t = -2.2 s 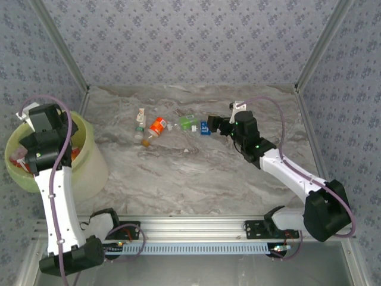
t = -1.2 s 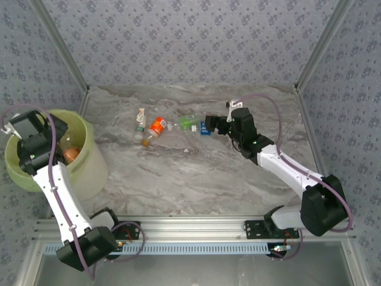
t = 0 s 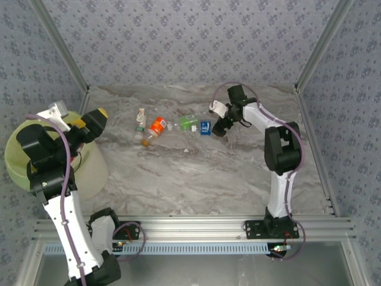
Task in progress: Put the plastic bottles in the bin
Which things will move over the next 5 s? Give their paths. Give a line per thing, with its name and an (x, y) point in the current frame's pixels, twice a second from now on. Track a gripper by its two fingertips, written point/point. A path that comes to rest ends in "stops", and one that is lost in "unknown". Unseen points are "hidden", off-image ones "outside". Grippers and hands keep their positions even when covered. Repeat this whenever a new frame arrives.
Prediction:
blue-label clear bottle: (208, 128) (205, 130) (194, 123) (185, 121) (178, 120) (174, 120) (165, 119) (97, 120) (80, 124) (75, 129) (70, 133)
robot's left gripper: (84, 118)/(99, 108) (115, 115)/(129, 110) (129, 113)/(144, 105) (152, 116)/(168, 109) (156, 109)/(171, 103) (162, 105)/(170, 101) (154, 101)/(159, 99) (65, 106)/(74, 102) (28, 117)/(37, 111) (29, 135)/(41, 123) (51, 132)/(69, 115)
robot's right gripper: (215, 130)/(224, 115) (215, 135)/(217, 124) (204, 132)/(209, 120) (186, 136)/(194, 125) (181, 134)/(189, 124) (177, 135)/(186, 125) (175, 132)/(189, 117) (192, 117)/(200, 102) (189, 124)/(190, 107) (186, 132)/(186, 119) (190, 132)/(191, 123)

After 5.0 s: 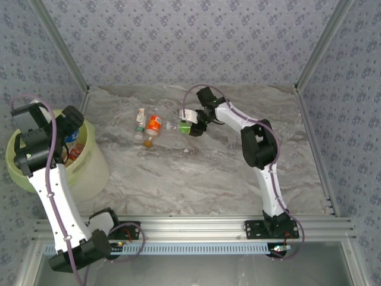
blue-label clear bottle: (70, 133) (70, 133) (70, 132) (70, 131) (70, 131) (70, 131) (68, 130) (66, 128) hidden (60, 126) (59, 126)
green-label clear bottle: (183, 127) (176, 122) (169, 117) (161, 113) (153, 114) (144, 115) (112, 115) (81, 115) (61, 120) hidden hidden
robot's left gripper: (51, 131)/(69, 115) (70, 115)/(87, 101) (105, 111)/(119, 102) (129, 103)/(142, 96) (138, 96)/(144, 93) (123, 98)/(126, 96) (67, 106)/(72, 102) (45, 106)/(51, 102) (24, 118)/(30, 112) (3, 142)/(9, 136) (10, 136)/(36, 116)
robot's right gripper: (190, 132)/(191, 123) (190, 128)/(193, 118) (179, 115)/(185, 105) (162, 123)/(168, 111) (159, 123)/(165, 112) (155, 126)/(167, 106) (162, 118)/(178, 101) (162, 120)/(178, 102) (162, 120)/(178, 103) (161, 122)/(176, 104) (160, 123)/(175, 105)

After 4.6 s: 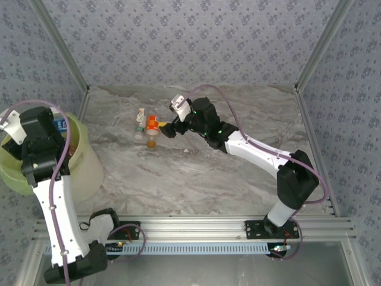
orange-label bottle: (152, 129) (152, 129) (152, 129) (152, 129) (155, 128) (158, 125) hidden hidden hidden (27, 163) (27, 163)
robot's left gripper: (5, 145)/(11, 139) (18, 131)/(43, 111) (98, 102)/(123, 96) (134, 121)/(155, 117) (144, 126)/(158, 124) (152, 126)/(161, 126) (84, 90)/(96, 85) outside/(7, 142) (2, 161)/(23, 138) (71, 109)/(98, 97) (124, 120)/(143, 115)
robot's right gripper: (161, 122)/(176, 105) (160, 122)/(176, 105) (175, 111)/(195, 106) (203, 105)/(224, 107) (207, 109)/(229, 112) (210, 111)/(232, 114) (211, 110)/(232, 113) (207, 109)/(228, 112) (203, 107)/(224, 110) (205, 107)/(226, 110) (211, 110)/(233, 113)

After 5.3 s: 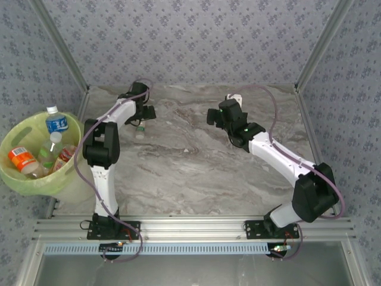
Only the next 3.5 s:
small bottle with white and green label: (141, 123) (142, 117) (78, 113) (39, 145) hidden hidden hidden (35, 145)
robot's left gripper: (129, 119)/(147, 115) (132, 108)/(143, 106) (34, 107)/(49, 98) (8, 146)/(21, 133) (38, 119)/(61, 101) (118, 107)/(143, 106) (102, 145)/(124, 142) (104, 138)/(124, 135)
robot's right gripper: (214, 112)/(236, 114) (216, 112)/(238, 115) (214, 112)/(236, 115) (209, 107)/(231, 110) (208, 107)/(230, 109) (238, 109)/(261, 113) (266, 136)/(287, 143) (254, 135)/(275, 136)

